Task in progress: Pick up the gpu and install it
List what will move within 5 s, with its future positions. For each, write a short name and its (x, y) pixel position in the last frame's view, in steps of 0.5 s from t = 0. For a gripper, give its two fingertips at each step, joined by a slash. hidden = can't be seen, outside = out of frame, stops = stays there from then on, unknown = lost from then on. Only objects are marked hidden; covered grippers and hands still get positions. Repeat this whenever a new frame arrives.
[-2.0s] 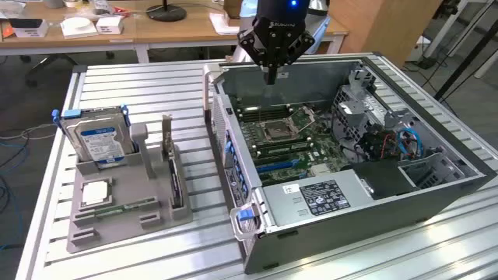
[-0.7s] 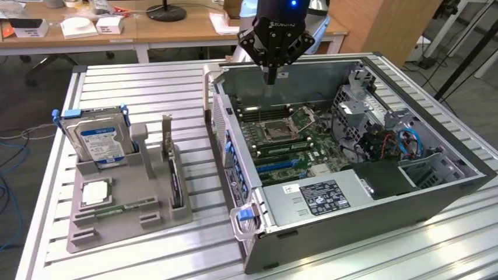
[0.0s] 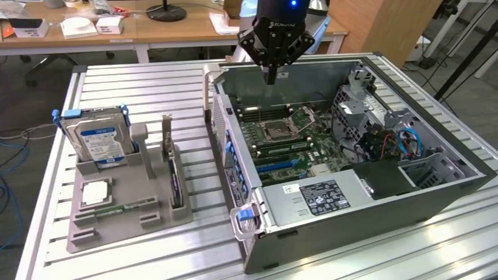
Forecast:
gripper: (269, 82)/(268, 82) (272, 82)/(265, 83) (274, 82)/(263, 83) (274, 82)/(263, 83) (273, 82)/(262, 83) (269, 83)/(258, 84) (263, 84)/(252, 84) (258, 84)/(247, 85) (254, 85)/(243, 85) (251, 85)/(240, 86) (248, 85)/(237, 86)

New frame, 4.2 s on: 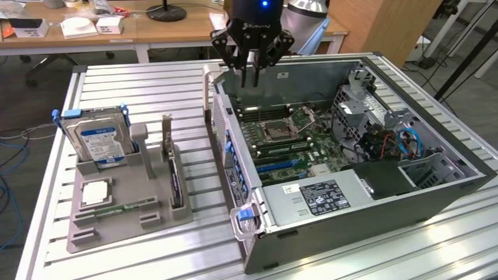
gripper: (253, 85)/(242, 85) (250, 85)/(239, 86) (246, 85)/(236, 86) (243, 86)/(232, 86) (240, 86)/(229, 87) (238, 86)/(226, 87) (235, 87)/(224, 87) (232, 87)/(221, 87) (230, 87)/(219, 88) (228, 87)/(216, 88) (225, 87)/(214, 88)

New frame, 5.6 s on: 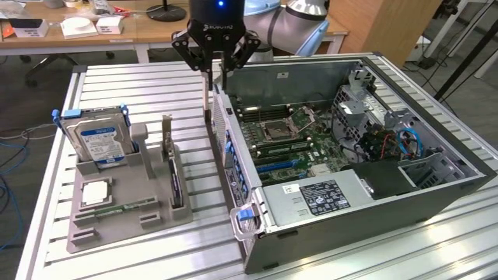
gripper: (222, 88)/(211, 88) (220, 88)/(209, 89) (218, 88)/(206, 89) (215, 88)/(204, 89) (213, 88)/(201, 89) (209, 89)/(198, 90) (203, 89)/(192, 90) (198, 90)/(186, 91) (193, 90)/(181, 91) (188, 91)/(176, 92) (184, 91)/(171, 92)

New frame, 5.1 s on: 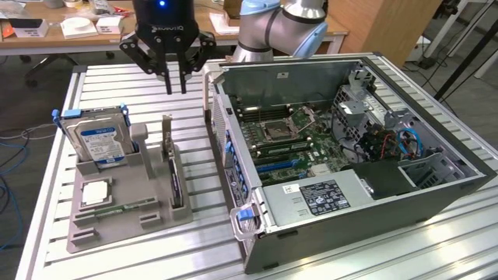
gripper: (183, 91)/(170, 92) (179, 92)/(167, 92) (176, 92)/(163, 93) (172, 92)/(160, 93) (172, 92)/(160, 93) (172, 92)/(160, 93) (172, 92)/(160, 93) (172, 92)/(160, 93) (177, 92)/(155, 93) stops

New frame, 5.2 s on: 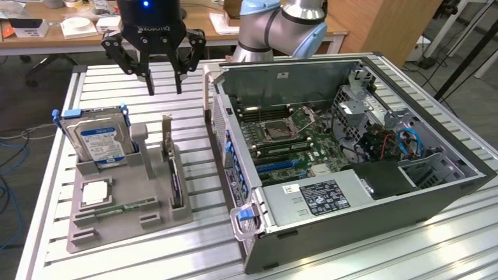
gripper: (178, 92)/(153, 93) (178, 93)/(154, 94) (179, 94)/(154, 96) (179, 95)/(154, 97) (179, 96)/(154, 98) (179, 96)/(154, 98) (179, 97)/(154, 99) (179, 99)/(154, 101) (179, 102)/(153, 103) (178, 104)/(152, 106) (177, 107)/(151, 108)

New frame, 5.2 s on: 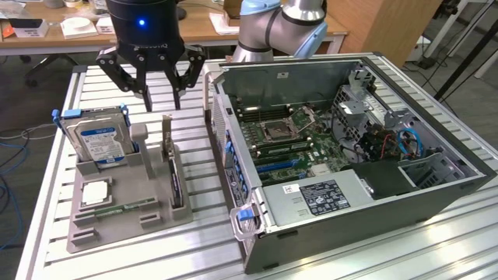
gripper: (177, 107)/(151, 109) (176, 109)/(150, 111) (175, 111)/(149, 113) (175, 112)/(149, 114) (174, 112)/(149, 114) (175, 113)/(149, 115) (175, 115)/(149, 117) (175, 117)/(149, 119) (175, 119)/(150, 121) stops

